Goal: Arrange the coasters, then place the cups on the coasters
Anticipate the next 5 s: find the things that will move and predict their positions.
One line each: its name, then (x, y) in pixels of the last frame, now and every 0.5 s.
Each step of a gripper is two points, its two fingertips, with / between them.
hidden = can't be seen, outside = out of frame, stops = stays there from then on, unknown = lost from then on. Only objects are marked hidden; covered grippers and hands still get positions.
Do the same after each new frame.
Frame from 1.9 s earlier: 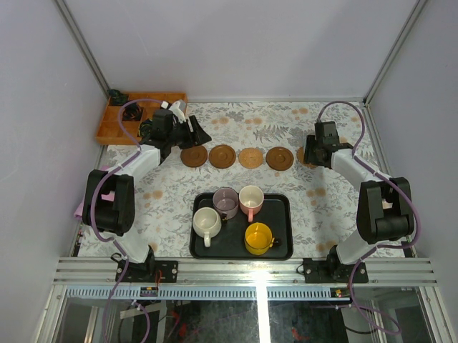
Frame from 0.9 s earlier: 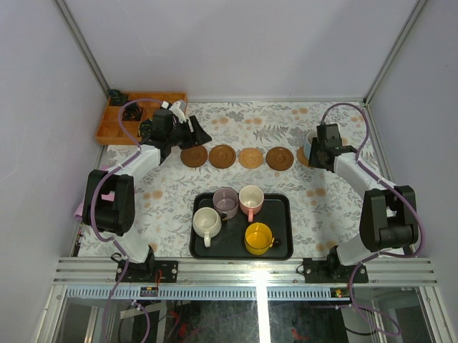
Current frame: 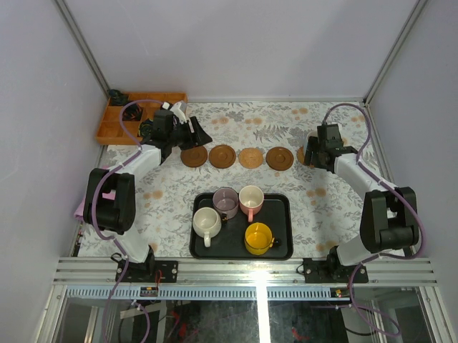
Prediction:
robot's left gripper: (200, 141)/(211, 138) (200, 141)/(211, 138) (200, 141)/(211, 138) (200, 143)/(211, 139) (200, 143)/(212, 139) (200, 143)/(212, 139) (199, 145)/(211, 142) (196, 152)/(209, 149) (195, 154)/(208, 151) stops
robot's right gripper: (310, 162)/(327, 164) (311, 160)/(327, 163) (313, 159)/(329, 162) (314, 160)/(329, 163) (314, 161)/(330, 164) (312, 160)/(330, 163) (283, 188)/(300, 185) (269, 240)/(283, 233) (271, 247)/(286, 238) (269, 247)/(288, 234) (261, 246)/(276, 234)

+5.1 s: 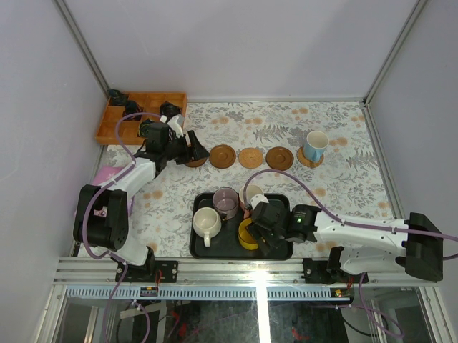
yellow mug: (252, 234) (249, 235) (248, 233) (252, 227) (261, 221) hidden hidden (283, 146) (283, 149) stops
robot's right gripper: (260, 247)/(273, 235) (260, 250)/(268, 243) (258, 251)/(266, 243) (261, 248)/(264, 245) (274, 227)/(277, 225) (285, 177)/(289, 176) (281, 166)/(284, 166) (281, 161)/(285, 161) (281, 168)/(284, 168) stops

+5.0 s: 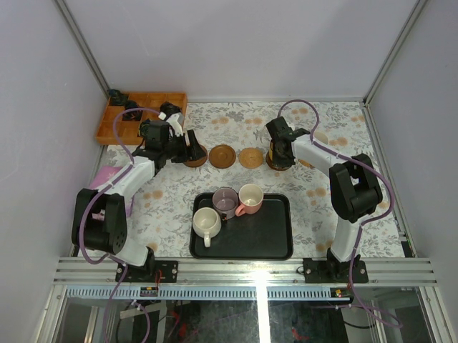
robot's right gripper: (279, 167)/(282, 167) (279, 167)/(282, 168) (277, 169)/(284, 169) (277, 170)/(287, 171) (262, 173)/(283, 174) (246, 187)/(270, 181) (240, 193)/(264, 184) (245, 203)/(268, 192) (258, 213)/(282, 203) (249, 219)/(273, 210) (256, 219)/(266, 216)

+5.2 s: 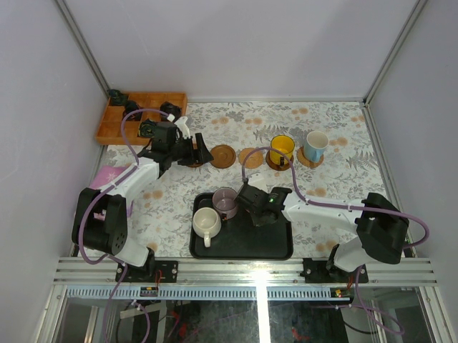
robot's right gripper: (259, 218)/(261, 217) (262, 213)/(265, 212) (264, 179)/(267, 178) (252, 168)/(254, 168) (250, 167)/(252, 167) (250, 167)/(252, 167) (248, 164)/(251, 163) (249, 164)/(252, 164) (249, 165)/(252, 165) stops

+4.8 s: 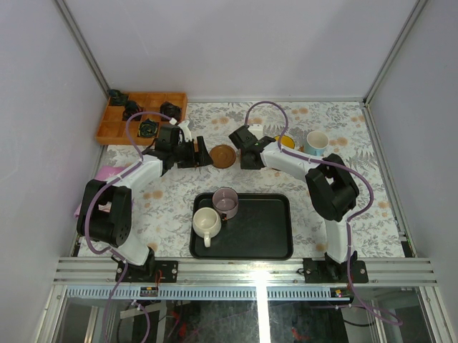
robot's right gripper: (248, 165)/(253, 166) (247, 166)/(256, 166) (244, 162)/(257, 162) (244, 152)/(254, 152) (249, 155)/(253, 155) (251, 156)/(254, 156) stops

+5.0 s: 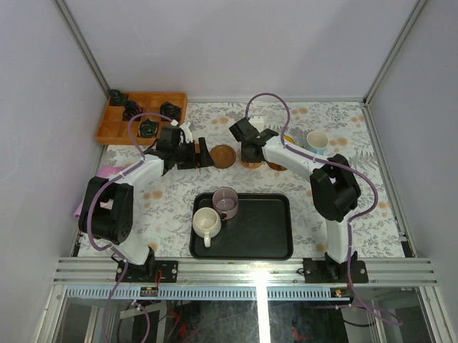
mauve mug: (225, 203) (225, 203) (225, 203) (225, 203) (226, 203) (229, 204) (230, 204) (229, 202) (227, 195) (222, 168) (218, 146)
cream mug: (207, 224) (207, 224) (207, 224) (207, 224) (207, 224) (207, 226) (206, 233) stops
robot's left gripper: (197, 165)/(214, 163) (197, 165)/(214, 163) (197, 165)/(214, 163) (194, 162)/(213, 160) (211, 191)/(231, 193) (218, 207)/(240, 210) (215, 215)/(238, 220) (223, 218)/(226, 219) (217, 214)/(219, 215) (210, 169)/(213, 169) (215, 161)/(218, 161)
robot's right gripper: (250, 159)/(253, 159) (249, 160)/(257, 160) (244, 160)/(262, 160) (252, 141)/(277, 140) (266, 139)/(291, 139) (270, 139)/(295, 138) (271, 141)/(296, 141) (272, 141)/(297, 141) (271, 143)/(296, 142) (273, 139)/(298, 140) (278, 137)/(302, 138)

